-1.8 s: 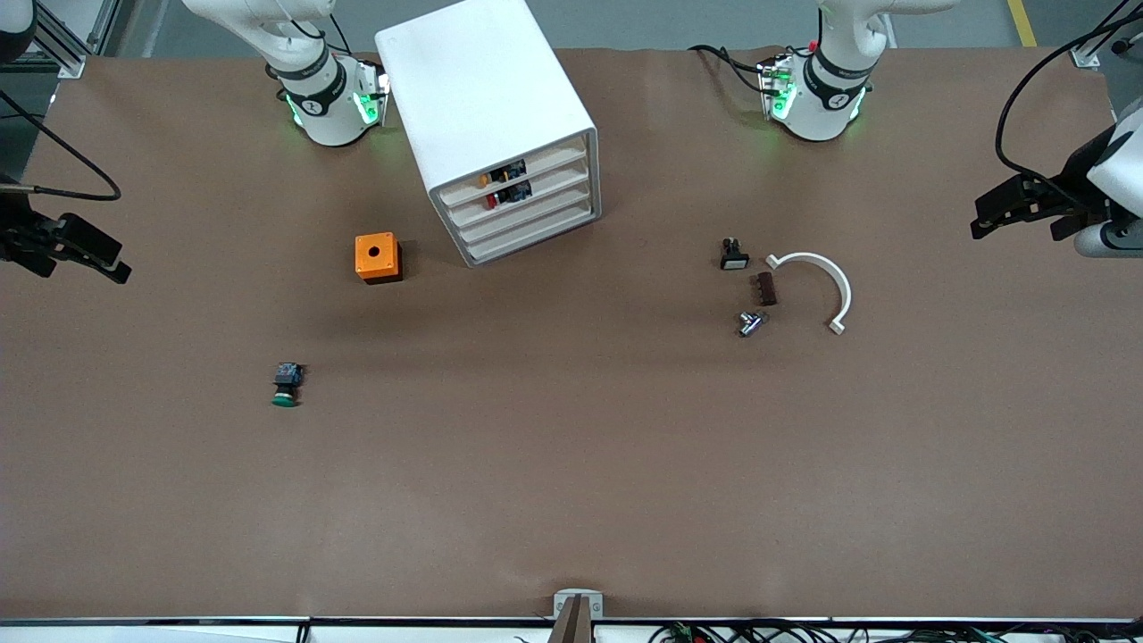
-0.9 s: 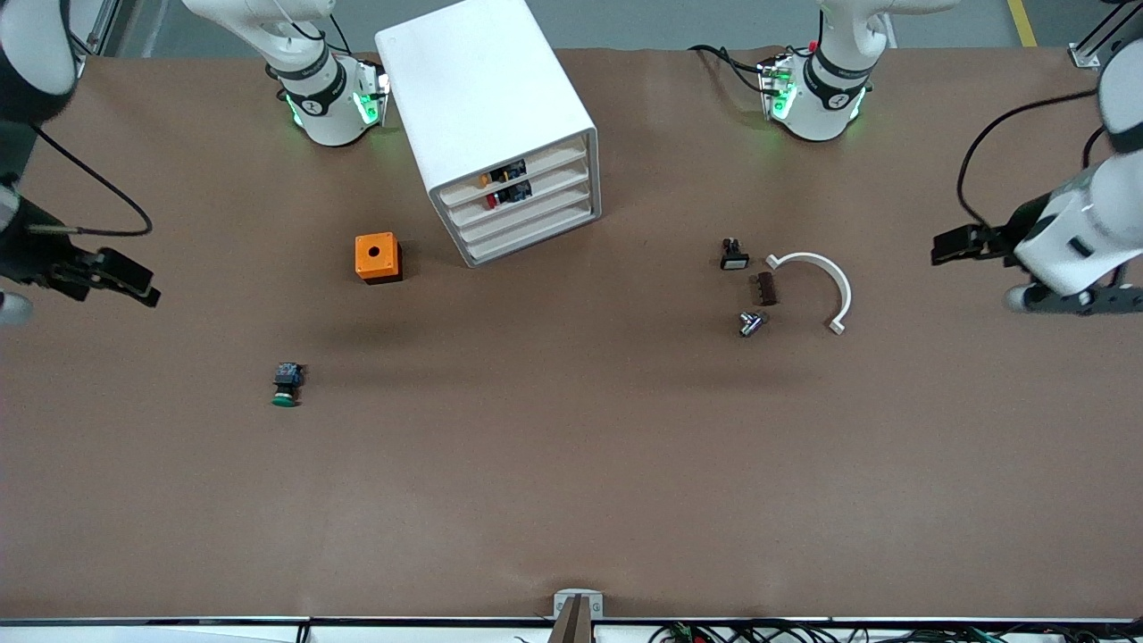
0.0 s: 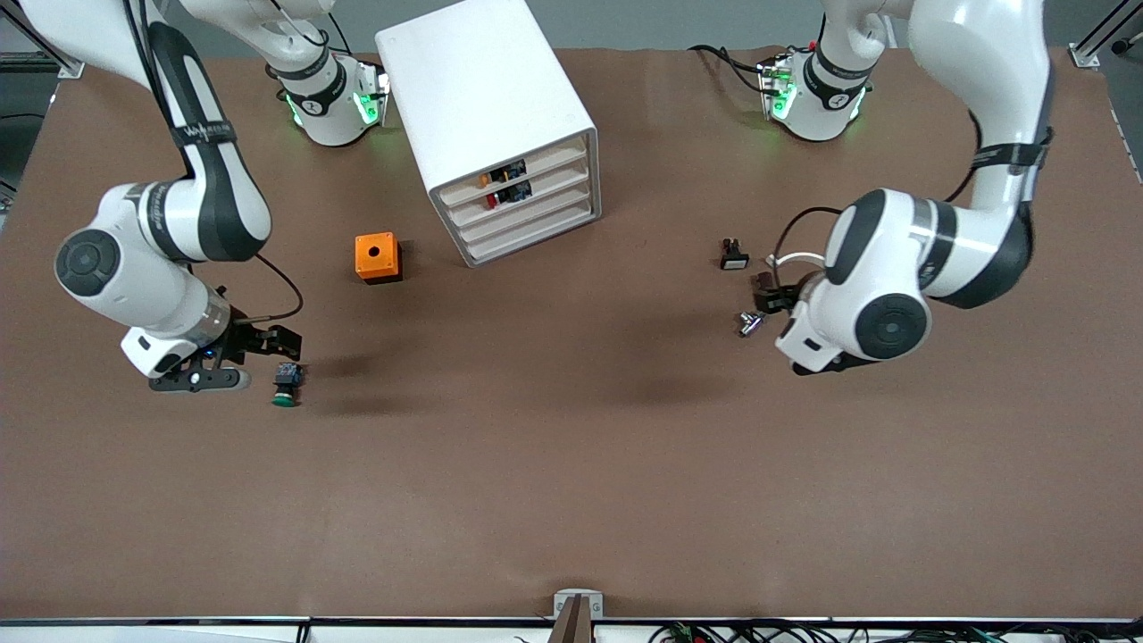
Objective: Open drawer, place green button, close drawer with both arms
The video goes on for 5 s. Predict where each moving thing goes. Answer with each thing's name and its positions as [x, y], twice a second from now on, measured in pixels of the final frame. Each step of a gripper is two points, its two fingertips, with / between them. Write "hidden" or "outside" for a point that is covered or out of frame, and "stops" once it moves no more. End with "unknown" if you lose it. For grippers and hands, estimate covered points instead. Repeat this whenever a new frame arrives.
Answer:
green push button: [286, 384] [286, 384] [286, 384] [283, 385] [281, 383] [281, 373] [282, 362] [318, 335] [348, 307] [397, 295] [456, 288]
white drawer: [502, 168] [502, 168] [502, 168] [502, 168] [502, 168] [502, 168] [502, 168] [502, 168] [520, 205] [529, 222] [531, 228]
robot's left gripper: [769, 293]/[823, 282] [659, 289]/[695, 252] [618, 299]/[631, 256] [587, 274]/[588, 240] [564, 236]/[564, 212] [557, 210]/[558, 194] [556, 187]/[556, 178] [557, 185]/[557, 181] [579, 233]/[579, 228] [593, 262]/[593, 256] [592, 281]/[596, 256]
robot's right gripper: [243, 358]/[295, 355] [256, 371]/[303, 370] [256, 376]/[301, 377] [270, 378]/[290, 378] [269, 382]/[288, 382] [257, 376]/[277, 377] [260, 351]/[281, 359] [323, 312]/[343, 325] [346, 287]/[364, 304] [415, 265]/[430, 284] [485, 260]/[497, 279]

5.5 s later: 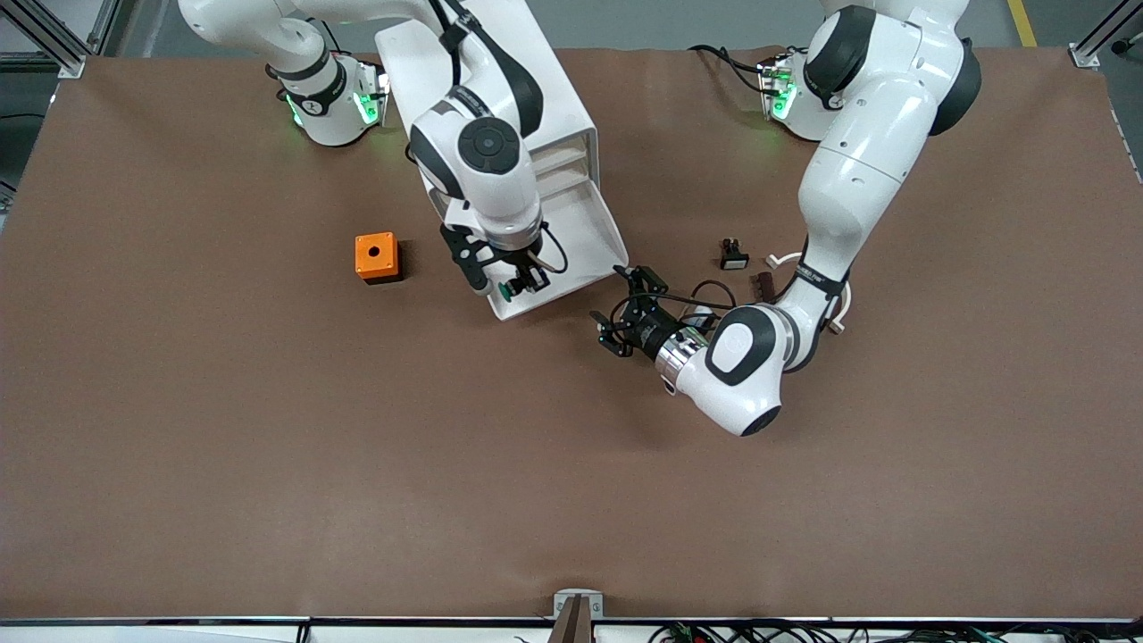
green push button: [518, 280] [536, 281] [541, 282] [541, 282] [541, 282] [540, 281] [527, 258] [516, 230] [509, 216] stops
white drawer: [534, 234] [534, 234] [534, 234] [534, 234] [534, 234] [533, 233] [520, 208] [509, 182] [502, 168] stops
robot's left gripper: [593, 311]/[614, 269] [606, 333]/[638, 292] [621, 358]/[657, 322] [617, 382]/[659, 353] [583, 363]/[628, 341] [554, 318]/[598, 303] [533, 283]/[576, 268] [519, 258]/[559, 238] [508, 241]/[546, 217] [508, 248]/[545, 222] [557, 319]/[594, 287]
robot's right gripper: [523, 269]/[534, 286] [542, 266]/[552, 282] [534, 260]/[555, 294] [487, 274]/[514, 316] [394, 294]/[435, 330] [283, 318]/[334, 342] [200, 323]/[257, 336] [136, 315]/[197, 322] [106, 284]/[170, 290] [87, 276]/[154, 282] [75, 283]/[143, 290]

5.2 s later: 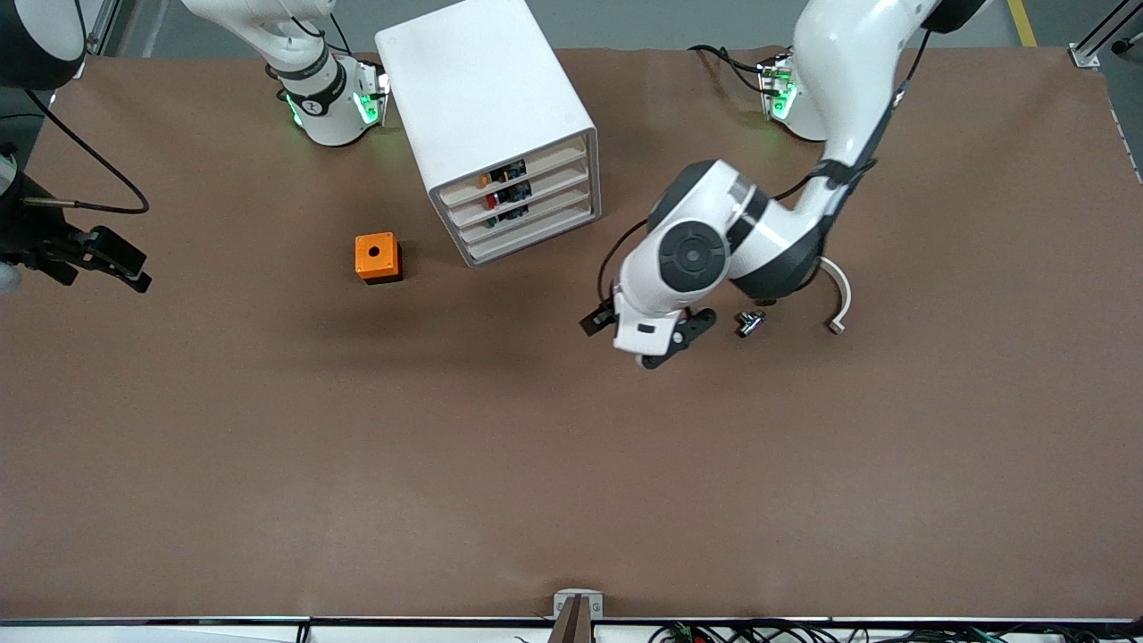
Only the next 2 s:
robot's left gripper: [592, 321]/[634, 290] [734, 296]/[791, 275] [867, 246]/[931, 238] [943, 229]/[1005, 227] [961, 258]/[1029, 257]

